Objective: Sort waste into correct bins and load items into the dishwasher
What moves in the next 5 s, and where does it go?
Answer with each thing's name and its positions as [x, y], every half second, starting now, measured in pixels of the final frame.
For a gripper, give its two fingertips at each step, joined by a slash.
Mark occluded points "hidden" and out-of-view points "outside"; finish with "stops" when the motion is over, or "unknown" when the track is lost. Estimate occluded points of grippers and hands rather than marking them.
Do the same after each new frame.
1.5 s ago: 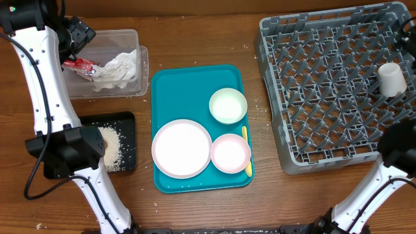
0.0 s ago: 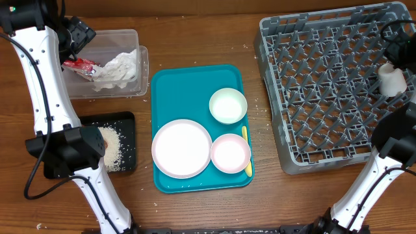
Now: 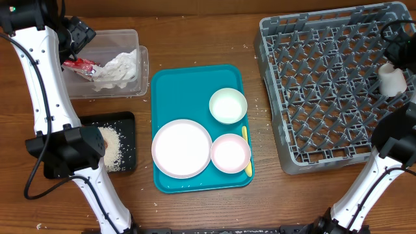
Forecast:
robot's right gripper: [392, 62]/[392, 62] [399, 64]/[399, 64] [398, 65]/[398, 65] [386, 72]/[386, 72] [400, 78]/[400, 78] [408, 72]/[408, 72] [412, 77]/[412, 77] [412, 73]/[412, 73] [394, 71]/[394, 71] outside [370, 27]/[389, 40]

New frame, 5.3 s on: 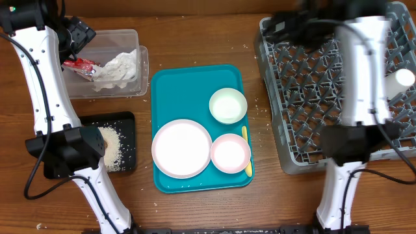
pale green bowl: [228, 106] [228, 106] [228, 106] [228, 106] [228, 106] [227, 101] [243, 76] [291, 33] [321, 27] [322, 42] [327, 56]
robot's right gripper: [262, 40]/[290, 43] [200, 104]/[221, 94] [204, 105]/[217, 100] [205, 112]/[216, 107] [207, 112]/[215, 109] [210, 113]/[213, 112] [211, 85]/[211, 85] [302, 19]/[302, 19] [323, 24]/[323, 24] [329, 31]/[329, 32] [356, 36]/[362, 49]

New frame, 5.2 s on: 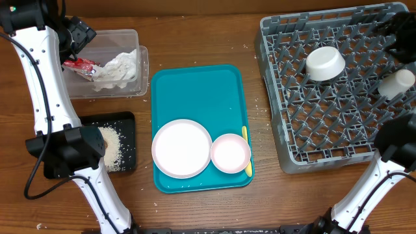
pink bowl: [231, 153] [231, 153] [231, 153] [231, 153] [231, 153] [231, 153] [231, 147] [228, 130] [226, 112] stops
robot's right gripper: [374, 31]/[387, 48] [307, 26]/[329, 35] [224, 93]/[255, 92] [205, 135]/[236, 134] [212, 137]/[237, 138] [222, 149]/[245, 147] [217, 146]/[240, 143] [217, 130]/[236, 126] [220, 93]/[240, 91] [217, 89]/[238, 86] [200, 117]/[216, 112]

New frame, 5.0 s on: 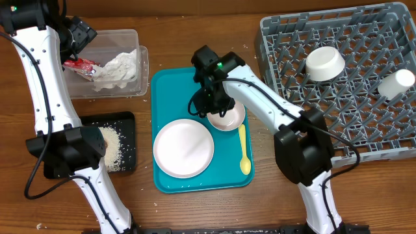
pink bowl: [226, 112] [227, 112] [228, 112] [228, 112] [226, 112] [230, 94] [279, 55] [379, 25] [367, 25] [358, 27] [357, 33]
robot's right gripper: [200, 117]/[216, 112] [208, 121]/[215, 119] [203, 98]/[209, 96] [208, 118]/[218, 116] [206, 118]/[214, 116] [208, 114]/[208, 114] [277, 28]/[277, 28] [380, 16]/[380, 16] [360, 19]/[360, 19] [363, 21]/[363, 21] [359, 28]/[359, 28]

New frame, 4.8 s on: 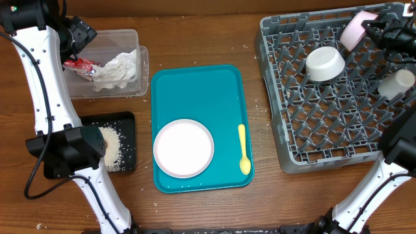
pink bowl: [358, 31] [357, 36] [364, 58] stops
pink plate: [183, 148] [183, 148] [183, 148] [183, 148] [183, 148] [183, 148] [183, 148] [183, 148] [183, 148] [190, 124] [263, 55]
robot's right gripper: [362, 25]/[362, 25] [366, 29]/[365, 30] [399, 34]/[402, 48] [393, 8]/[408, 26] [222, 53]/[255, 48] [208, 131]/[229, 119] [202, 138]/[216, 129] [202, 135]/[211, 129] [205, 135]/[209, 133] [212, 122]/[212, 122] [295, 49]/[295, 49]

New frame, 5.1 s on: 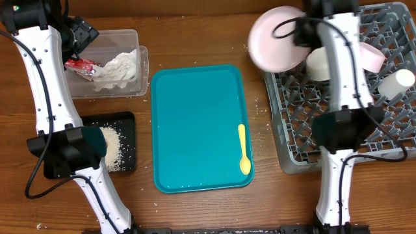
pink plate: [281, 39] [293, 33] [292, 38] [287, 45] stops
yellow spoon: [244, 150] [244, 150] [244, 150] [244, 150] [244, 150] [244, 150] [244, 150] [244, 150] [243, 151] [238, 149] [235, 145]
robot's right gripper: [313, 43]/[314, 43] [333, 35]/[333, 35] [314, 39]/[316, 39] [290, 39]/[311, 39] [239, 48]/[269, 46] [217, 125]/[245, 121] [222, 146]/[248, 143] [222, 159]/[247, 156] [222, 161]/[248, 156] [224, 150]/[240, 147] [231, 142]/[239, 141]

